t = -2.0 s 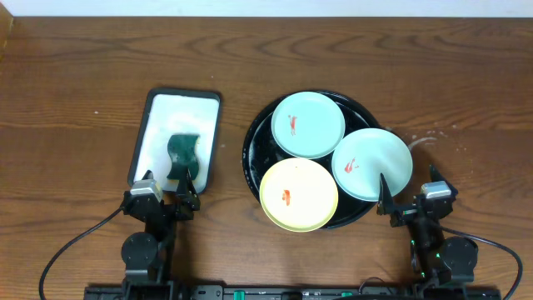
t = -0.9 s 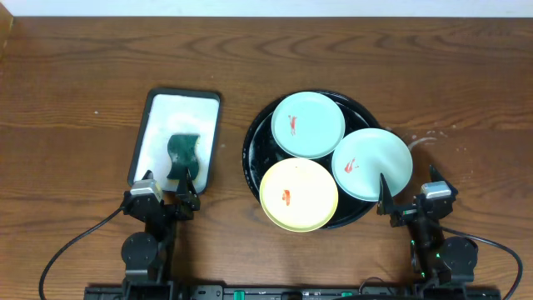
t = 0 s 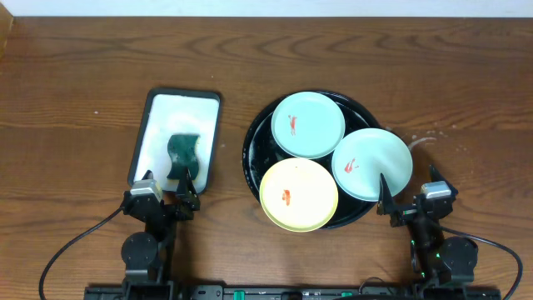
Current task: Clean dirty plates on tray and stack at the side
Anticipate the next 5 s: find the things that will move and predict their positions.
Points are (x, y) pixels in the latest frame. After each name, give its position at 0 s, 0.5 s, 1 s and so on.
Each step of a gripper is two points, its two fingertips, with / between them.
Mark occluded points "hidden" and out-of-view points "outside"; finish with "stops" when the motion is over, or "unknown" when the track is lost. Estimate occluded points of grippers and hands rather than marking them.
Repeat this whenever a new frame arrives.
green and yellow sponge: (183, 157) (183, 157) (183, 157) (183, 157) (183, 157) (183, 157) (183, 157) (183, 157) (183, 157) (187, 137) (230, 107)
robot's left gripper: (152, 173)/(186, 172) (152, 173)/(186, 172) (152, 173)/(186, 172) (154, 164)/(190, 169) (137, 129)/(178, 130) (155, 134)/(191, 127) (168, 148)/(190, 143) (179, 152)/(193, 150) (183, 153)/(186, 152) (179, 131)/(182, 131) (229, 97)/(232, 96)
robot's right gripper: (382, 175)/(428, 167) (382, 175)/(428, 167) (382, 175)/(428, 167) (378, 178)/(422, 167) (394, 138)/(443, 127) (366, 107)/(404, 104) (343, 126)/(372, 123) (345, 126)/(372, 123) (345, 124)/(371, 120) (340, 117)/(358, 116) (337, 119)/(350, 120)

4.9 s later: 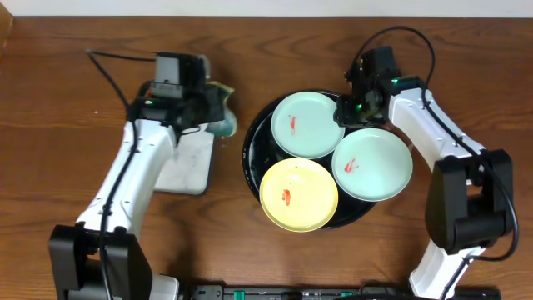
green and yellow sponge: (221, 109) (266, 97) (286, 116) (295, 124) (297, 120) (301, 116) (285, 122) (286, 127) (288, 123) (291, 118) (295, 129)
mint green plate: (308, 125) (309, 125) (308, 126) (308, 126) (308, 126) (308, 126) (301, 129) (301, 133) stops
yellow plate: (299, 194) (299, 194) (299, 195) (298, 196) (295, 195) (294, 195) (291, 199) (293, 204) (294, 203) (294, 201) (299, 205)
robot's left gripper: (215, 103)/(218, 102) (266, 89)/(268, 89) (303, 121)/(305, 121) (290, 114)/(292, 115) (302, 110)/(305, 111) (305, 106)/(308, 107) (288, 113)/(290, 114) (291, 121)/(294, 121) (316, 116)/(319, 116) (290, 109)/(293, 109) (275, 126)/(277, 126)
robot's right gripper: (335, 117)/(349, 117) (345, 122)/(345, 122) (344, 124)/(344, 124) (343, 126)/(343, 126) (343, 129)/(343, 129) (344, 130)/(344, 130) (338, 131)/(338, 131) (338, 134)/(338, 134) (338, 135)/(338, 135) (336, 133)/(336, 133) (333, 134)/(333, 134)

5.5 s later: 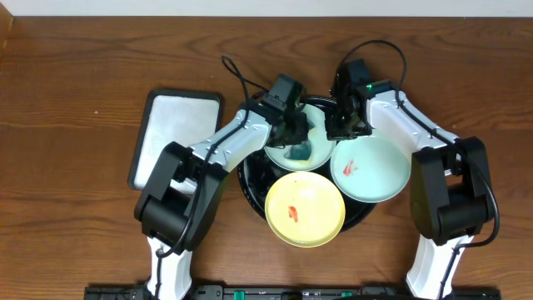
green and yellow sponge: (299, 141) (284, 130) (282, 110) (282, 101) (284, 100) (286, 96) (270, 96) (206, 134) (189, 147) (179, 156) (180, 156)
mint green plate: (300, 137) (300, 136) (299, 132) (299, 131) (300, 131) (300, 132) (300, 132) (300, 132) (304, 133) (306, 134) (308, 129)
yellow plate: (305, 209) (304, 209) (298, 206) stops
robot's left gripper: (304, 135)/(306, 135) (281, 121)/(283, 121) (280, 91)/(282, 92) (289, 97)/(292, 97) (300, 102)/(302, 103) (288, 86)/(290, 87) (279, 78)/(281, 78) (198, 128)/(200, 127) (168, 139)/(171, 138) (162, 141)/(176, 136) (154, 144)/(184, 134)
robot's right gripper: (336, 134)/(336, 134) (336, 134)/(336, 134) (337, 134)/(337, 134) (337, 134)/(337, 134) (337, 134)/(337, 134) (337, 135)/(337, 135) (338, 135)/(338, 135) (338, 135)/(338, 135) (350, 103)/(350, 103) (340, 124)/(352, 123) (339, 133)/(339, 133)

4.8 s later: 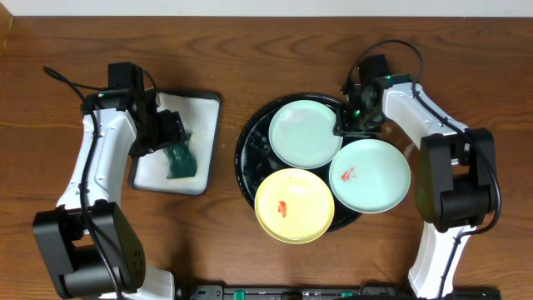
mint green plate: (306, 134) (311, 121) (314, 113) (311, 112) (307, 112) (307, 114) (307, 114) (307, 114) (308, 115) (313, 118) (316, 123)
robot's right gripper: (335, 132)/(346, 133) (345, 127)/(345, 127) (348, 104)/(348, 104) (337, 95)/(337, 95) (333, 95)/(333, 95) (330, 95)/(330, 95) (330, 95)/(330, 95) (330, 95)/(330, 95) (330, 95)/(330, 95) (339, 98)/(339, 98) (341, 97)/(341, 97)

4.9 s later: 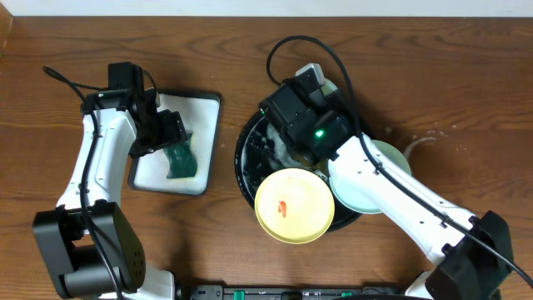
mint green plate: (316, 122) (309, 125) (358, 137) (408, 149) (447, 159) stops
mint green plate: (370, 176) (370, 176) (370, 176) (370, 176) (370, 176) (369, 176) (365, 165) (344, 125) (319, 137) stops
robot's left gripper: (154, 144)/(184, 134) (154, 144)/(184, 134) (154, 144)/(184, 134) (154, 144)/(184, 134) (154, 144)/(184, 134) (154, 144)/(184, 134) (154, 144)/(184, 134) (154, 144)/(184, 134) (154, 140)/(184, 130) (165, 143)/(190, 132) (173, 166)/(193, 159)
robot's right gripper: (342, 98)/(342, 98) (342, 108)/(342, 108) (425, 103)/(425, 103) (485, 165)/(485, 165) (464, 151)/(474, 165) (402, 177)/(419, 185) (406, 178)/(406, 178) (373, 131)/(373, 131) (353, 143)/(361, 144) (354, 132)/(364, 132) (355, 134)/(364, 134)

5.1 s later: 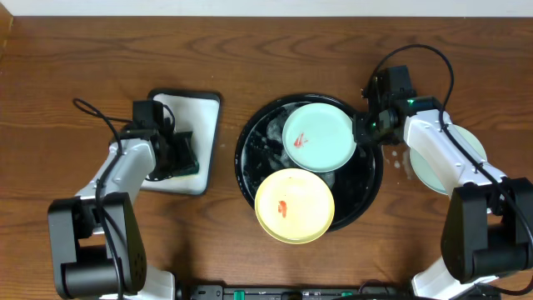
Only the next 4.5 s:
green and yellow sponge: (182, 154) (181, 153) (202, 135) (265, 116) (307, 127) (304, 128) (312, 132) (304, 136) stops
robot's left gripper: (176, 164)/(192, 158) (187, 160)/(190, 160) (185, 133)/(188, 132) (267, 112)/(270, 112) (320, 141)/(322, 141) (299, 131)/(301, 132) (328, 137)/(331, 138) (298, 149)/(300, 148) (315, 139)/(317, 138) (316, 143)/(319, 143)
robot's right gripper: (355, 133)/(364, 134) (356, 134)/(364, 135) (355, 138)/(363, 138) (354, 141)/(354, 141) stops

